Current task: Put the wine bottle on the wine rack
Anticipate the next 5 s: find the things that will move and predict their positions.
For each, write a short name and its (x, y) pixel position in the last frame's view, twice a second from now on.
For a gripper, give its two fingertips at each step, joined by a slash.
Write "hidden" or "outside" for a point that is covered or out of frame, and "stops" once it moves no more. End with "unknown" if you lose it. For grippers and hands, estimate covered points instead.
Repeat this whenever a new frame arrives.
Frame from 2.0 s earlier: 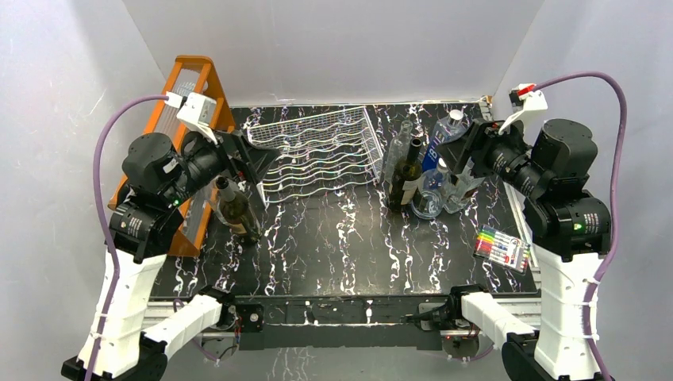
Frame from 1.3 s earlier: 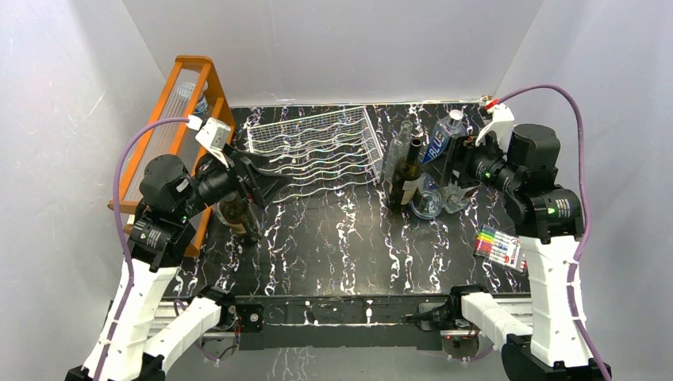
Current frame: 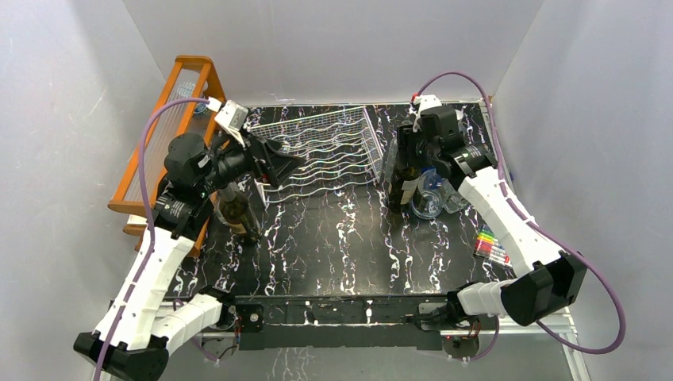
dark wine bottle with cream label: (404, 177) (403, 177) (392, 192) (380, 200) (367, 208) (363, 211) (359, 213) (356, 214) (352, 212) (350, 181) (354, 192)
robot's left gripper: (281, 143)/(304, 157) (283, 140)/(306, 154) (290, 127)/(310, 146) (325, 144)/(340, 161) (347, 198)/(359, 221) (341, 216)/(354, 239) (347, 215)/(359, 240) (352, 212)/(359, 237) (354, 213)/(359, 237) (347, 183)/(351, 210) (343, 168)/(341, 194)
robot's right gripper: (398, 157)/(418, 155) (408, 146)/(419, 145) (396, 161)/(407, 159) (381, 170)/(391, 170) (383, 175)/(392, 175) (383, 177)/(392, 179) (384, 177)/(393, 179) (385, 178)/(393, 179) (384, 180)/(392, 182) (385, 168)/(408, 169) (391, 181)/(418, 169)

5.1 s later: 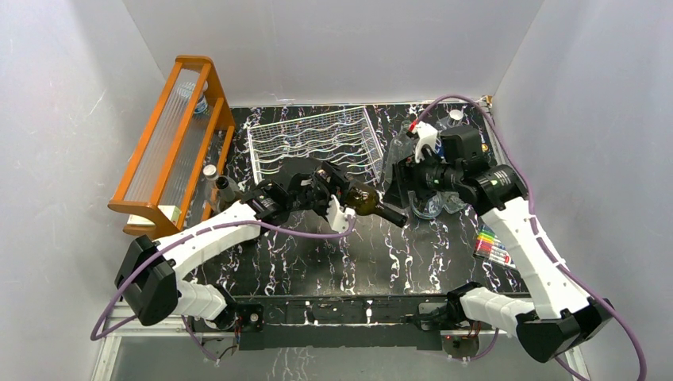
dark wine bottle with cream label: (354, 195) (353, 193) (352, 190) (355, 185) (369, 172) (370, 169) (375, 195) (373, 198) (372, 199) (369, 192) (362, 190)
robot's left gripper: (347, 171)/(340, 194) (352, 168)/(342, 190) (354, 165)/(344, 187) (357, 162)/(346, 184) (348, 154)/(343, 188) (323, 159)/(344, 193) (304, 175)/(332, 188) (291, 169)/(322, 180) (300, 170)/(330, 183) (300, 162)/(331, 177) (299, 162)/(330, 177)
robot's right gripper: (384, 197)/(406, 186) (375, 218)/(392, 207) (365, 224)/(379, 215) (371, 223)/(379, 218) (385, 208)/(395, 204) (384, 214)/(394, 210) (390, 234)/(400, 231) (385, 239)/(394, 235) (380, 234)/(389, 233) (372, 220)/(381, 219) (362, 220)/(371, 218)

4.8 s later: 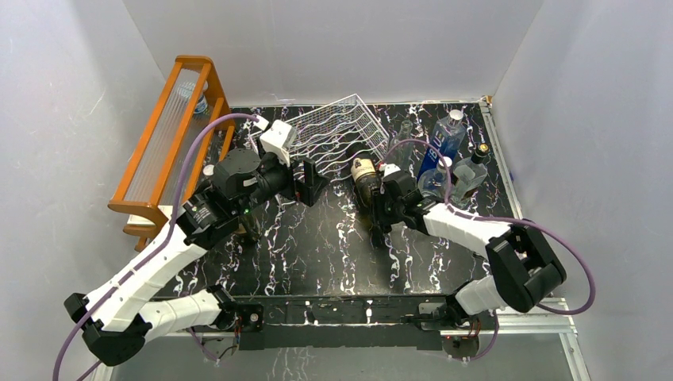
dark wine bottle with cream label: (367, 188) (350, 193) (321, 197) (298, 198) (289, 191) (283, 187) stops
robot's left gripper: (299, 162)/(330, 178) (297, 160)/(329, 175) (296, 157)/(328, 172) (296, 157)/(328, 172) (296, 156)/(329, 170) (296, 156)/(329, 170) (296, 156)/(328, 171) (285, 149)/(319, 164) (249, 126)/(289, 141) (204, 108)/(251, 118) (197, 108)/(245, 116)
robot's right gripper: (370, 217)/(380, 216) (353, 224)/(362, 221) (316, 230)/(325, 228) (301, 226)/(309, 224) (288, 220)/(297, 218) (281, 218)/(290, 217) (275, 214)/(294, 213) (282, 210)/(306, 209) (279, 204)/(301, 198) (227, 199)/(248, 185) (217, 196)/(226, 186)

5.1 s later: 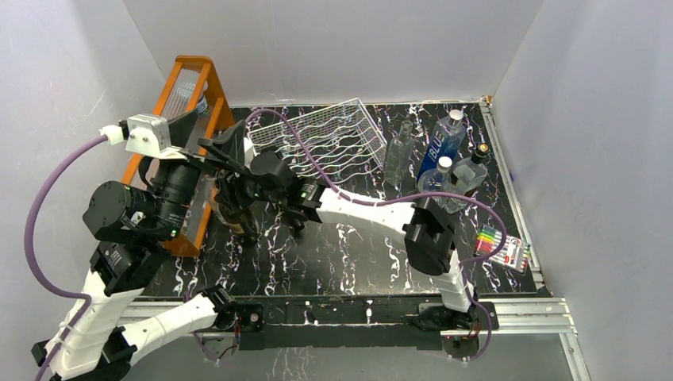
olive wine bottle with brown label: (238, 214) (251, 223) (264, 233) (301, 216) (345, 214) (354, 214) (355, 217) (353, 213) (354, 209) (355, 207) (352, 196)
robot's left gripper: (199, 109)/(245, 118) (185, 104)/(235, 112) (198, 103)/(247, 113) (224, 111)/(271, 118) (289, 166)/(321, 183) (324, 211)/(340, 235) (339, 213)/(351, 237) (343, 214)/(354, 238) (348, 215)/(356, 237) (352, 208)/(358, 231) (338, 183)/(346, 210)
robot's right gripper: (216, 197)/(228, 186) (221, 196)/(228, 189) (253, 206)/(261, 198) (302, 180)/(311, 175) (351, 178)/(362, 175) (360, 177)/(371, 176) (362, 183)/(372, 182) (361, 179)/(372, 178) (365, 178)/(375, 176) (371, 175)/(381, 174) (373, 173)/(399, 172)

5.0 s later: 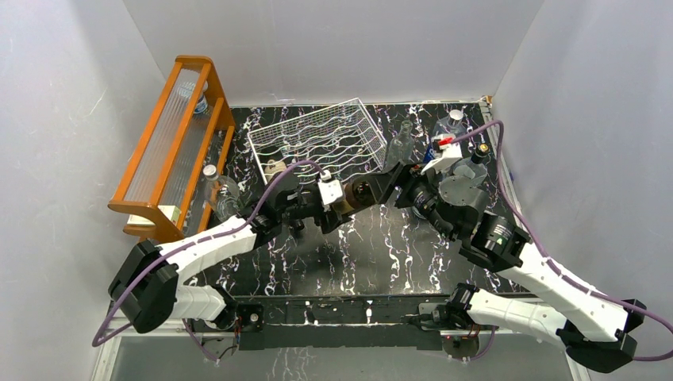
olive wine bottle with brown label: (352, 197) (346, 183) (340, 177) (336, 180) (334, 186) (331, 190) (331, 190) (331, 183) (344, 182) (342, 193) (339, 205)
robot's left gripper: (344, 191)/(352, 217) (327, 167)/(334, 194) (321, 158)/(326, 183) (317, 158)/(321, 182) (318, 160)/(321, 183) (318, 161)/(319, 184) (317, 161)/(318, 184) (314, 154)/(318, 183) (297, 159)/(309, 191) (283, 156)/(314, 179) (283, 156)/(315, 173)
robot's right gripper: (367, 174)/(392, 172) (386, 171)/(416, 166) (380, 179)/(412, 169) (371, 192)/(399, 173) (365, 217)/(381, 197) (359, 228)/(371, 212) (361, 224)/(368, 216) (365, 219)/(373, 211) (368, 226)/(378, 220) (367, 244)/(377, 240) (354, 242)/(363, 239)

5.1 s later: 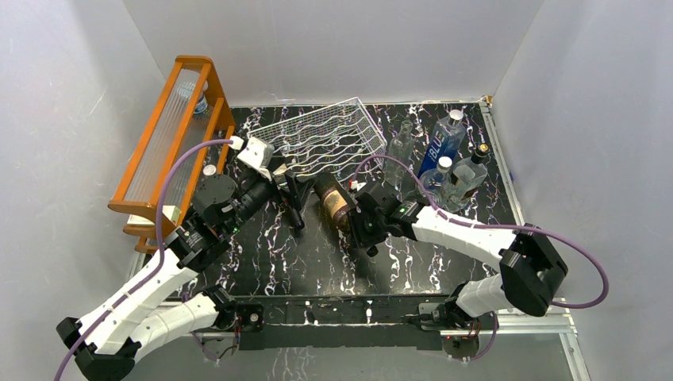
olive wine bottle with brown label: (339, 206) (334, 206) (323, 197) (309, 183) (302, 173) stops
robot's left gripper: (286, 158)/(317, 175) (287, 155)/(318, 173) (288, 152)/(319, 172) (289, 146)/(320, 167) (291, 148)/(322, 169) (291, 149)/(322, 170) (291, 149)/(321, 170) (284, 146)/(316, 168) (281, 139)/(313, 163) (297, 155)/(327, 171) (304, 161)/(334, 174)
robot's right gripper: (352, 245)/(361, 242) (343, 241)/(352, 239) (324, 228)/(333, 227) (308, 213)/(317, 211) (304, 203)/(312, 202) (303, 203)/(313, 202) (297, 200)/(318, 197) (306, 188)/(327, 185) (352, 146)/(378, 146) (395, 122)/(422, 128) (401, 128)/(422, 131)

